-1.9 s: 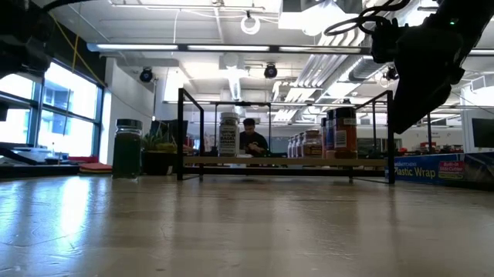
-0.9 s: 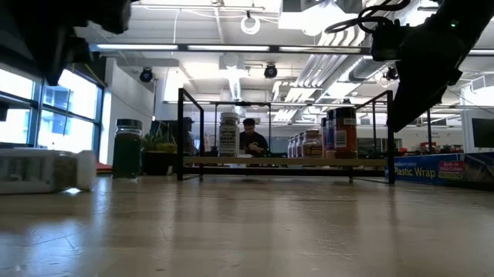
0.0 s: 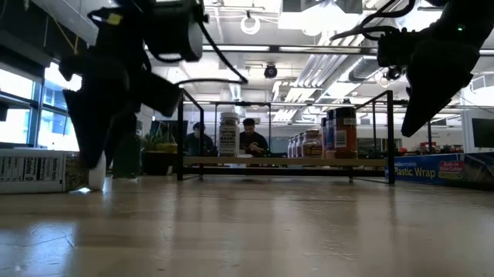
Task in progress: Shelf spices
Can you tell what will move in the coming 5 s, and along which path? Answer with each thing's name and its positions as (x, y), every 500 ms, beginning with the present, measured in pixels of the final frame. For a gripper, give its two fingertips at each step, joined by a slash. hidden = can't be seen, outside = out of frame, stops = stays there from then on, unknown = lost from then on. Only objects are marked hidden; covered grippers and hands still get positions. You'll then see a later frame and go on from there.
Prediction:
white-lidded bagel seasoning jar: (47, 172) (42, 165) (123, 168) (204, 170) (236, 172) (235, 174) (235, 175) (233, 175) stops
robot's left gripper: (103, 174)/(91, 168) (91, 184)/(83, 180) (240, 100)/(259, 92) (252, 137)/(277, 128) (259, 146)/(285, 136) (268, 134)/(292, 122) (259, 131)/(281, 119) (236, 170)/(263, 167) (260, 135)/(278, 118) (261, 159)/(268, 152) (266, 190)/(277, 183)
robot's right gripper: (404, 134)/(404, 135) (402, 134)/(405, 136) (409, 136)/(410, 137) (439, 145)/(428, 142) (432, 144)/(426, 142) (417, 137)/(415, 140) (397, 129)/(398, 134) (392, 128)/(395, 133) (397, 131)/(399, 134) (406, 133)/(406, 137) (410, 134)/(409, 137)

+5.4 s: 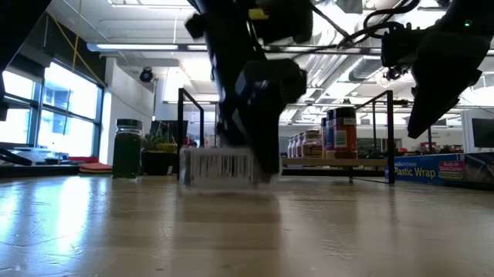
white-lidded bagel seasoning jar: (231, 168) (252, 153) (273, 139) (294, 135) (301, 145) (296, 146) (294, 146) (294, 146) (294, 146) (320, 145) (353, 142)
robot's left gripper: (262, 176)/(274, 172) (278, 87)/(299, 77) (300, 109)/(316, 102) (304, 108)/(321, 100) (306, 123)/(327, 113) (315, 121)/(340, 108) (290, 41)/(311, 30) (301, 25)/(304, 11) (262, 66)/(257, 58) (245, 117)/(244, 114) (290, 133)/(294, 128)
robot's right gripper: (411, 133)/(411, 137) (442, 139)/(436, 139) (453, 141)/(444, 140) (459, 142)/(451, 142) (465, 143)/(455, 143) (463, 144)/(454, 143) (454, 142)/(448, 141) (406, 133)/(413, 135) (412, 130)/(416, 133) (400, 125)/(407, 129) (399, 125)/(407, 129)

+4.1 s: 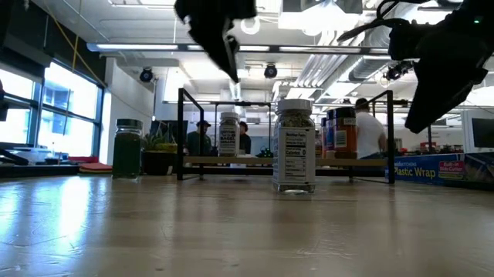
white-lidded bagel seasoning jar: (294, 146) (327, 144) (359, 142) (366, 141) (333, 143) (299, 144) (276, 145) (269, 145) (264, 145) stops
robot's left gripper: (240, 80)/(234, 73) (253, 118)/(255, 114) (287, 140)/(290, 136) (317, 29)/(318, 27) (302, 75)/(305, 69) (269, 52)/(271, 45) (244, 31)/(243, 24) (241, 79)/(248, 53) (252, 70)/(269, 39) (255, 91)/(280, 70) (258, 93)/(278, 80)
robot's right gripper: (409, 129)/(414, 132) (400, 125)/(408, 129) (400, 125)/(408, 129) (422, 132)/(415, 133) (441, 132)/(404, 148) (395, 170)/(375, 183) (298, 131)/(303, 137) (369, 59)/(378, 64) (370, 41)/(371, 40) (366, 32)/(367, 28) (365, 33)/(367, 30)

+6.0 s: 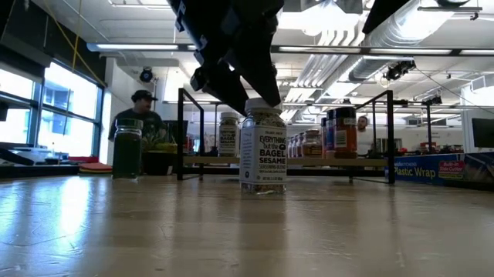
white-lidded bagel seasoning jar: (263, 145) (262, 146) (261, 146) (260, 146) (259, 147) (253, 131) (241, 119) (231, 123) (226, 131) stops
robot's left gripper: (256, 117)/(277, 105) (261, 114)/(280, 104) (261, 119)/(280, 107) (254, 121)/(275, 108) (256, 121)/(274, 111) (261, 113)/(274, 103) (247, 89)/(247, 81) (238, 106)/(233, 103) (234, 111)/(227, 110) (231, 112)/(224, 113) (230, 108)/(224, 111)

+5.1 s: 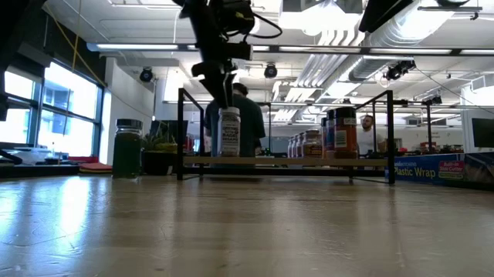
robot's left gripper: (231, 105)/(226, 108) (234, 93)/(230, 96) (219, 44)/(226, 32) outside outside outside outside outside outside outside (43, 86)/(25, 72)
robot's right gripper: (361, 31)/(369, 31) (362, 31)/(369, 31) (360, 30)/(366, 31) (313, 11)/(319, 16) (313, 17)/(315, 22) (314, 17)/(317, 24) (313, 17)/(317, 24) (313, 17)/(318, 24) (313, 17)/(318, 24) (315, 17)/(317, 22) (326, 11)/(329, 18)

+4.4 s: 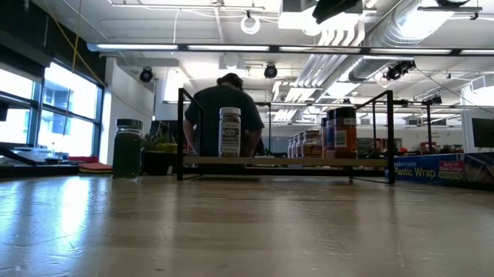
white-lidded bagel seasoning jar: hidden hidden (142, 144) (188, 147) (190, 148) (193, 148) (200, 148) (199, 148) (203, 145) (207, 142) (211, 139)
robot's left gripper: outside (1, 69)/outside (141, 125)/(136, 117) (180, 126)/(179, 118) (191, 113)/(183, 108) (193, 117)/(188, 116) (200, 116)/(198, 115) (197, 112)/(198, 105) (192, 119)/(188, 114) (200, 125)/(200, 124) (219, 107)/(219, 104)
robot's right gripper: (314, 18)/(317, 23) (322, 10)/(324, 17) (346, 16)/(350, 25) (349, 15)/(354, 25) (351, 16)/(355, 26) (352, 18)/(357, 27) (352, 18)/(357, 27) (352, 18)/(357, 27) (352, 17)/(357, 27) (354, 13)/(358, 25) (354, 13)/(358, 25)

